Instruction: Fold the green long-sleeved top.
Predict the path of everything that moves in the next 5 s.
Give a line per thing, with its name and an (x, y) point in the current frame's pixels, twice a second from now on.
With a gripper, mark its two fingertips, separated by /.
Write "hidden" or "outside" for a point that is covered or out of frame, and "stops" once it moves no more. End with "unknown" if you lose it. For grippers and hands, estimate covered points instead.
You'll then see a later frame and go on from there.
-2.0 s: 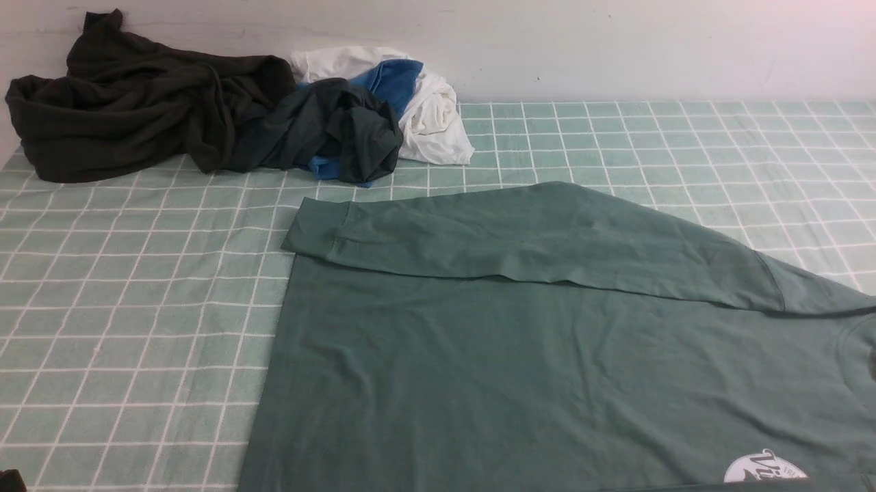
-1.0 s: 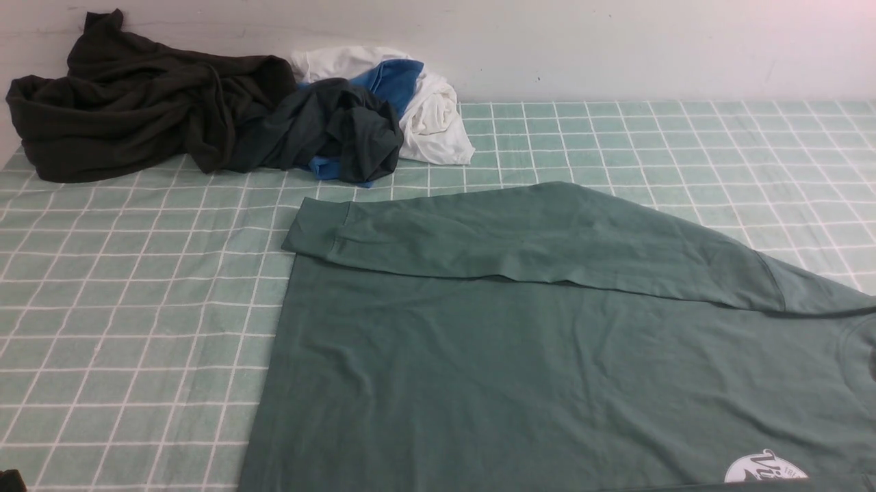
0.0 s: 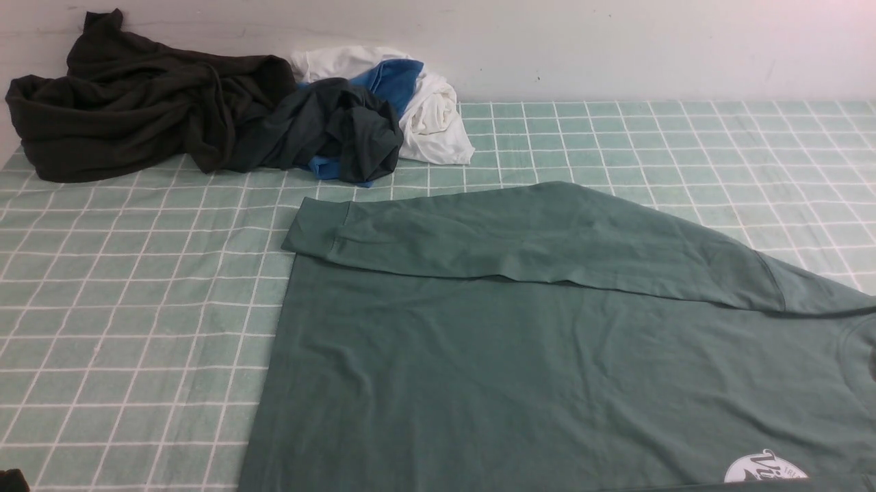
robot's left gripper: (17, 491)/(17, 491) (82, 474)/(82, 474) (87, 466)/(87, 466) (60, 407)/(60, 407) (129, 414)/(129, 414) outside outside outside outside outside outside
robot's right gripper: outside outside outside outside (870, 417)/(870, 417) outside outside outside outside (843, 482)/outside outside

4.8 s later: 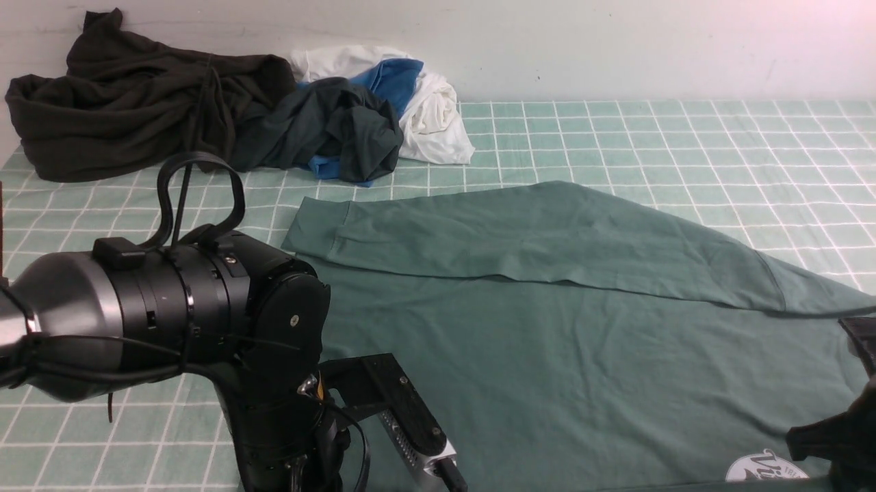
robot's left gripper: outside outside (387, 330)/(388, 332) (379, 293)/(392, 316) (269, 209)/(309, 220) (284, 240)/(309, 241) (292, 214)/(294, 214) (296, 176)/(298, 176) (265, 387)/(272, 388) outside outside
robot's right gripper: (847, 491)/outside outside outside outside (873, 371)/outside (855, 364)/outside (854, 360)/outside (842, 362)/outside (830, 348)/(873, 347) (808, 423)/(849, 412) (855, 457)/outside

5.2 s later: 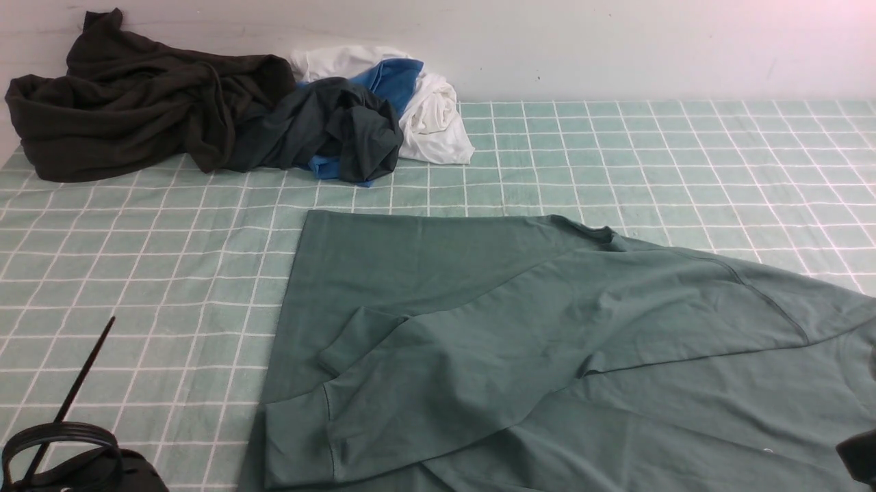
green long-sleeved top: (556, 366) (556, 366) (556, 366) (528, 375) (523, 377) (523, 377) (523, 376) (517, 331) (536, 309) (546, 310) (547, 313)
robot's left gripper: outside outside outside outside outside outside outside (202, 259)/(203, 261) (270, 194)/(274, 198) (243, 171)/(277, 191) (266, 222)/(272, 225)
robot's right gripper: (855, 457)/outside (852, 451)/outside (855, 462)/outside outside outside outside outside (753, 260)/(754, 257) (711, 237)/(713, 234) (679, 233)/(716, 220) (597, 237)/(626, 229)

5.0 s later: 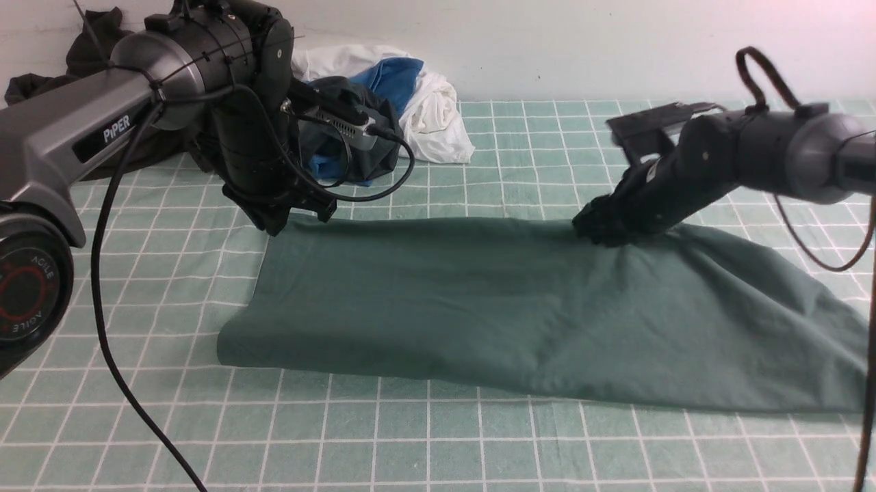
green long-sleeved top: (547, 313) (550, 313) (550, 313) (550, 313) (550, 313) (564, 309) (569, 312) (569, 312) (569, 312) (527, 313) (484, 314)
robot's left gripper: (266, 222)/(272, 225) (265, 328)/(265, 328) (237, 367)/(237, 367) (240, 367)/(240, 367) (240, 367)/(240, 367) (239, 337)/(239, 337) (236, 325)/(236, 325) (236, 325)/(236, 325) (236, 321)/(236, 321) (192, 215)/(192, 215) (79, 345)/(79, 345)
robot's right gripper: (597, 237)/(626, 229) (781, 219)/(819, 214) outside (849, 374)/outside outside outside outside outside outside outside (474, 165)/(478, 162)

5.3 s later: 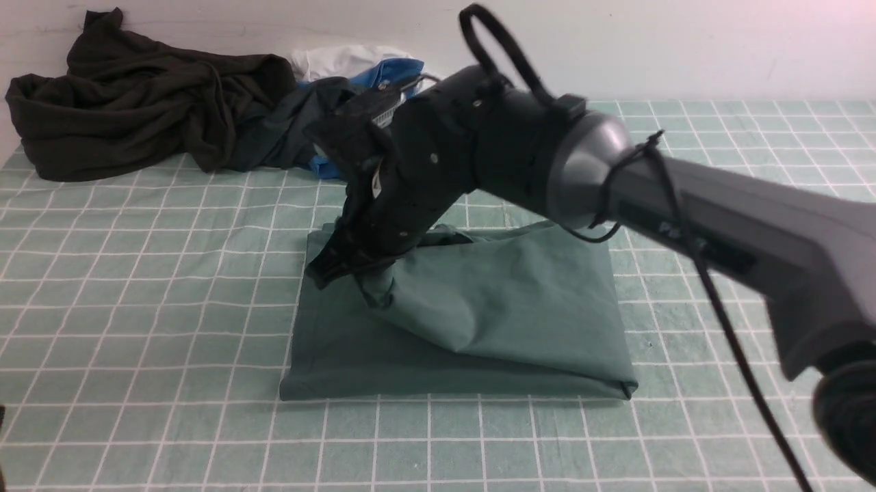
robot's right gripper: (355, 257)/(359, 254) (357, 268)/(394, 239) (461, 187)/(472, 177) (729, 270)/(729, 270) (871, 410)/(871, 410) (810, 408)/(810, 408) outside outside stops

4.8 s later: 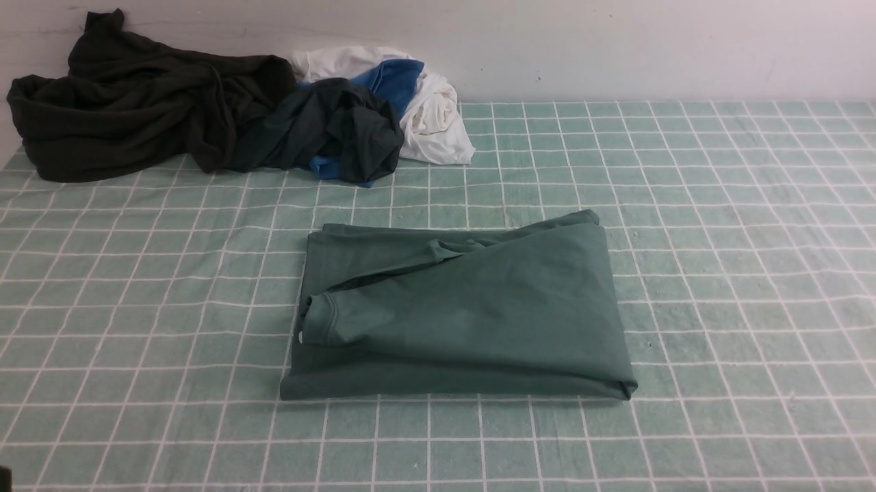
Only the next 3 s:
robot's left gripper: outside (17, 473)/(17, 473) outside stops

